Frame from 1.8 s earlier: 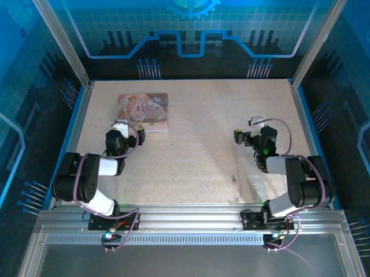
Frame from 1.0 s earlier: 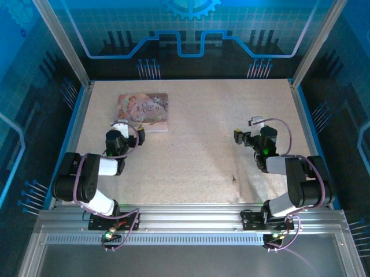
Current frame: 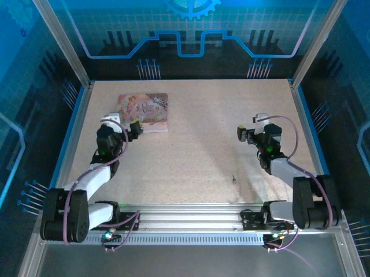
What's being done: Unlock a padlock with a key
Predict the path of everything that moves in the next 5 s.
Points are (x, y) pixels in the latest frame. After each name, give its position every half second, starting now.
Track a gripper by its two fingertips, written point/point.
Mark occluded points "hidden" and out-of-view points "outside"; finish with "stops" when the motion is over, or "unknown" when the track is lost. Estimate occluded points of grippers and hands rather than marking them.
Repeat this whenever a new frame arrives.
pink illustrated tin box: (142, 113) (142, 113) (142, 113) (142, 113) (149, 114) (165, 120) (179, 130) (182, 132) stops
small blue padlock: (141, 130) (143, 130) (140, 130) (140, 130) (147, 131) (159, 137) (170, 148) (173, 150) stops
robot's left gripper: (112, 120)/(133, 118) (105, 107)/(125, 100) (110, 104)/(126, 96) (114, 100)/(128, 94) (124, 103)/(136, 100) (143, 103)/(155, 104) (161, 112)/(173, 115) (155, 106)/(171, 107) (164, 129)/(179, 129) (165, 138)/(179, 136) (165, 138)/(180, 136)
robot's right gripper: (244, 126)/(264, 125) (231, 126)/(249, 128) (214, 141)/(231, 141) (217, 143)/(235, 143) (219, 143)/(237, 143) (220, 146)/(238, 146) (223, 150)/(242, 151) (228, 159)/(246, 161) (227, 173)/(238, 174) (228, 178)/(237, 178) (231, 180)/(238, 179)

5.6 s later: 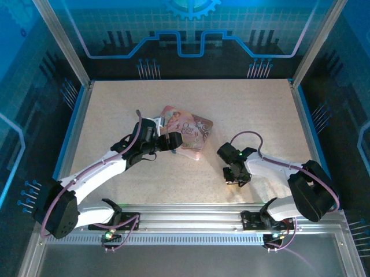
small metal key: hidden hidden hidden (212, 158) (206, 152) (200, 147) (199, 143) stops
robot's left gripper: (166, 137)/(180, 136) (166, 137)/(180, 136) (166, 137)/(180, 135) (180, 132)/(189, 129) (195, 137)/(203, 135) (198, 136)/(203, 135) (201, 135)/(201, 135) stops
robot's right gripper: (232, 180)/(236, 180) (233, 179)/(235, 179) (231, 177)/(231, 177) (213, 160)/(213, 160) (201, 152)/(202, 152) (200, 145)/(200, 145) (202, 143)/(203, 143) (203, 141)/(205, 141) (200, 142)/(202, 143) (200, 141)/(200, 141) (203, 140)/(203, 141)

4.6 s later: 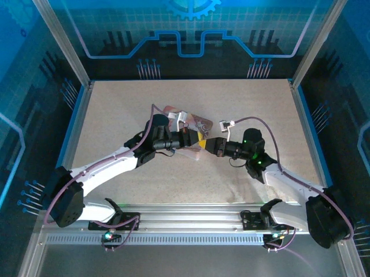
small metal key: (198, 141) (201, 141) (206, 144) (202, 146) (198, 145) (193, 141) stops
robot's left gripper: (201, 134)/(201, 133) (201, 134)/(202, 134) (187, 132)/(196, 131) (158, 137)/(175, 136) (147, 149)/(165, 147) (151, 155)/(168, 153) (154, 154)/(170, 153) (158, 154)/(173, 155) (165, 151)/(178, 153) (170, 149)/(181, 151) (171, 148)/(181, 151)
robot's right gripper: (201, 141)/(201, 141) (204, 141)/(204, 141) (209, 144)/(209, 144) (206, 151)/(207, 151) (197, 144)/(198, 144) (193, 143)/(193, 143) stops

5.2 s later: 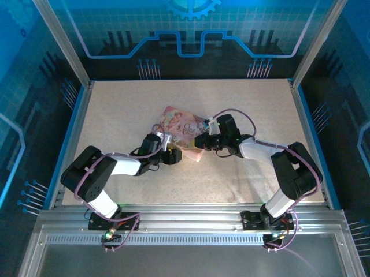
small blue padlock: (174, 150) (175, 149) (175, 149) (176, 150) (178, 150) (179, 150) stops
small metal key: (193, 141) (193, 141) (194, 142) (197, 144) (198, 149) (194, 152) (189, 156) (187, 156) (185, 154) stops
robot's left gripper: (172, 149)/(181, 151) (175, 149)/(182, 151) (177, 149)/(181, 150) (178, 150)/(181, 151) (176, 151)/(179, 150) (179, 148)/(182, 147) stops
robot's right gripper: (194, 143)/(194, 143) (194, 143)/(194, 143) (194, 143)/(195, 143) (199, 144)/(200, 144) (201, 149)/(202, 149) (195, 157)/(196, 156) (191, 158)/(191, 158) (189, 156)/(190, 156) stops

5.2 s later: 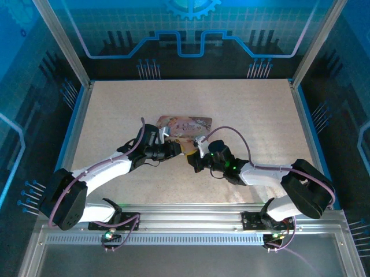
pink illustrated tin box: (183, 136) (183, 136) (182, 135) (178, 133) (176, 130) (178, 130) (180, 130) (182, 130) (181, 130) stops
small metal key: (184, 153) (184, 153) (183, 152) (182, 149) (180, 146) (182, 147) (183, 148) (184, 151) (183, 155) (181, 155) (179, 156)
robot's left gripper: (180, 149)/(182, 148) (180, 149)/(183, 148) (179, 148)/(182, 147) (177, 146)/(180, 145) (176, 143)/(178, 142) (177, 142)/(179, 141) (181, 145)/(184, 144) (182, 150)/(186, 148) (179, 154)/(187, 150) (171, 154)/(178, 149) (171, 156)/(176, 151)
robot's right gripper: (187, 154)/(188, 154) (187, 153)/(187, 153) (186, 153)/(186, 153) (183, 149)/(183, 149) (180, 145)/(180, 145) (180, 145)/(181, 145) (185, 149)/(185, 149) (185, 154)/(185, 154) (183, 157)/(183, 157) (181, 158)/(182, 158) (179, 157)/(180, 157)

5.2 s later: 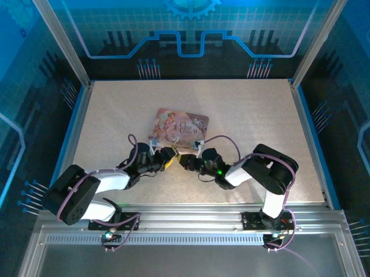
small blue padlock: (177, 154) (177, 154) (176, 154) (176, 153) (174, 150) (172, 151) stops
robot's left gripper: (172, 156)/(176, 150) (174, 153)/(177, 149) (174, 150)/(175, 149) (172, 152)/(173, 151) (170, 145)/(171, 144) (169, 149)/(169, 148) stops
robot's right gripper: (179, 157)/(179, 157) (179, 156)/(179, 156) (178, 156)/(179, 156) (177, 156)/(180, 158) (177, 154)/(186, 152) (184, 160)/(195, 148) (179, 162)/(186, 149) (173, 158)/(178, 148) (174, 155)/(176, 151) stops

